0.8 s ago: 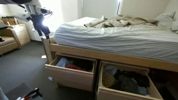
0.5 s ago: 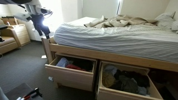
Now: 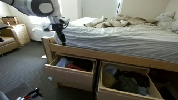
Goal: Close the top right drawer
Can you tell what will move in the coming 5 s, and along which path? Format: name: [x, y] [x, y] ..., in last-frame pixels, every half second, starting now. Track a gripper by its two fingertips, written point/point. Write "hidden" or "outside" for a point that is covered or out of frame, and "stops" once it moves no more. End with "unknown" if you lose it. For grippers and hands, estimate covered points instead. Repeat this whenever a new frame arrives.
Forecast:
black two-finger gripper: [64, 45]/[61, 41] [72, 59]/[71, 55] [81, 69]/[79, 66] [90, 79]/[87, 76] [92, 80]/[90, 77] [100, 94]/[98, 92] [101, 99]/[99, 97] [100, 99]/[98, 97] outside outside outside

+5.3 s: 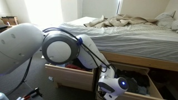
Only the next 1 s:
wooden drawer with dark clothes: [127, 87] [125, 82] [123, 77]
black two-finger gripper: [102, 98]/[100, 95] [101, 88]/[100, 86] [100, 78]/[99, 76]

